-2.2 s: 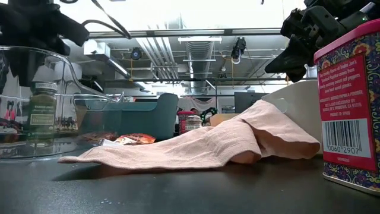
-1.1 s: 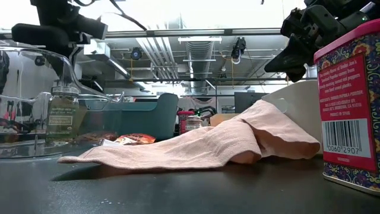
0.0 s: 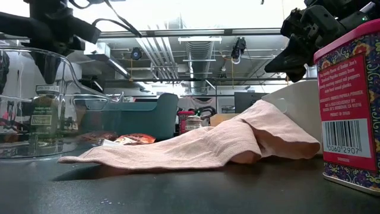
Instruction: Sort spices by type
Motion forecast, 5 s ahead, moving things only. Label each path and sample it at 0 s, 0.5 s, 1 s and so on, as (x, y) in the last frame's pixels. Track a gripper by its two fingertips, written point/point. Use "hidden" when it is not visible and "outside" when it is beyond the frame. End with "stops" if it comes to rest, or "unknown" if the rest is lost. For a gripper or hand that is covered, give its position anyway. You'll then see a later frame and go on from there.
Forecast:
glass oregano jar: (45, 118) (45, 118) (45, 118) (51, 118) (56, 118) (56, 118) stops
left gripper: (49, 84)/(53, 83) (46, 82)/(50, 81) (24, 82)/(29, 81) (30, 82)/(35, 81) (45, 82)/(50, 81) (61, 86)/(66, 85) (57, 88)/(62, 86) (54, 85)/(58, 83) (66, 72)/(70, 70) (103, 41)/(107, 39) (111, 18)/(114, 15)
right gripper: (265, 71)/(266, 68) (265, 71)/(266, 68) (265, 71)/(266, 68) (265, 71)/(266, 68) (265, 71)/(266, 68) (265, 72)/(266, 69) (265, 73)/(266, 70) (266, 74)/(267, 71) (266, 72)/(267, 69) (261, 60)/(262, 56) (238, 33)/(238, 29)

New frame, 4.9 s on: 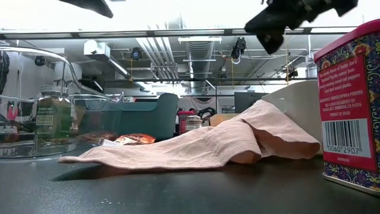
left gripper: (110, 18)/(113, 15) (113, 18)/(116, 15) (112, 10)/(114, 7) (112, 8)/(114, 5) (112, 8)/(114, 5) (113, 8)/(115, 5) (113, 7)/(116, 4) (111, 8)/(113, 5) (111, 10)/(113, 7) (111, 11)/(114, 8) (112, 12)/(114, 10)
right gripper: (245, 32)/(245, 27) (208, 37)/(208, 33) (176, 57)/(175, 53) (163, 82)/(161, 78) (154, 89)/(151, 85) (152, 102)/(148, 97) (149, 105)/(146, 101) (144, 111)/(141, 108) (136, 128)/(133, 124) (131, 138)/(128, 134) (125, 147)/(123, 144)

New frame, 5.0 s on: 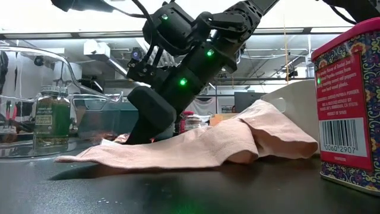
orange and brown seasoning packet: (134, 141) (145, 128) (153, 116) (154, 106) (155, 82) (154, 61) (153, 53) (150, 45) (147, 33) (164, 38) (175, 46)
left gripper: (112, 12)/(114, 10) (114, 15)/(116, 12) (117, 18)/(119, 15) (122, 32)/(124, 29) (131, 51)/(134, 47) (141, 63)/(143, 58) (145, 63)/(146, 59) (142, 56)/(143, 51) (137, 43)/(138, 39) (153, 47)/(153, 43) (163, 58)/(163, 53)
right gripper: (125, 147)/(123, 144) (141, 117)/(138, 114) (154, 91)/(151, 88) (155, 78)/(152, 75) (158, 56)/(155, 53) (159, 36)/(156, 32) (159, 29)/(156, 25) (166, 28)/(162, 20) (182, 24)/(178, 8) (194, 41)/(182, 22) (205, 17)/(202, 13)

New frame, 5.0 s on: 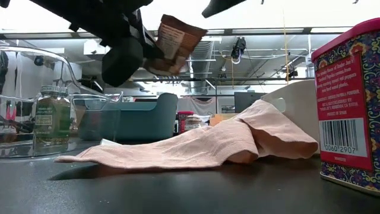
orange and brown seasoning packet: (175, 46) (187, 44) (194, 36) (202, 38) (240, 83) (286, 141) (286, 141) (286, 141) (286, 141) (287, 143) (287, 147)
pink cloth towel: (205, 141) (205, 141) (205, 141) (205, 141) (204, 145) (198, 146) stops
left gripper: (163, 58)/(163, 53) (177, 57)/(177, 52) (185, 48)/(185, 43) (189, 49)/(190, 45) (182, 36)/(186, 32) (184, 32)/(187, 27) (182, 43)/(185, 38) outside outside outside outside
right gripper: (205, 17)/(202, 13) (204, 14)/(201, 11) (202, 20)/(199, 15) (206, 22)/(203, 18) outside outside (248, 10)/(245, 8) (256, 54)/(248, 53) (265, 98)/(251, 98) (271, 130)/(256, 130) (273, 143)/(264, 141)

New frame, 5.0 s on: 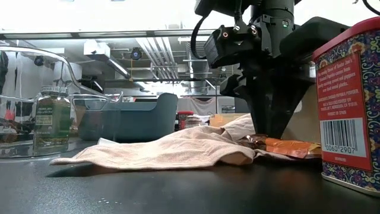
orange and brown seasoning packet: (287, 147) (281, 141) (226, 28) hidden hidden hidden hidden hidden (171, 10) (182, 19) (183, 17)
left gripper: outside outside outside outside outside outside outside outside (171, 5)/(171, 2) (177, 12)/(177, 7) (179, 10)/(178, 5)
right gripper: (273, 143)/(264, 141) (261, 128)/(255, 127) (233, 36)/(229, 32) outside outside outside outside (190, 8)/(186, 2) (202, 12)/(197, 0) outside outside

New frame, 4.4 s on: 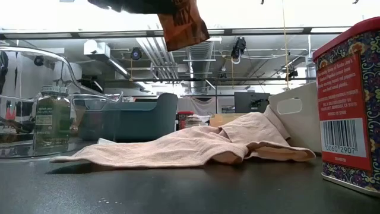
orange and brown seasoning packet: (181, 19) (183, 18) (185, 16) (188, 11) (202, 13) (220, 18) (233, 62) (240, 94) hidden hidden hidden
left gripper: (177, 13)/(176, 8) (178, 10)/(178, 5) (180, 7)/(179, 3) (180, 4)/(180, 0) (174, 18)/(176, 13) (165, 30)/(168, 26) (161, 26)/(164, 22) (161, 27)/(163, 23) (159, 30)/(162, 26) (158, 34)/(161, 30) (159, 35)/(162, 31)
right gripper: outside outside outside outside outside outside (226, 42)/(227, 39) (230, 74)/(231, 72) (227, 74)/(228, 72) (225, 68)/(226, 65) (222, 61)/(222, 58)

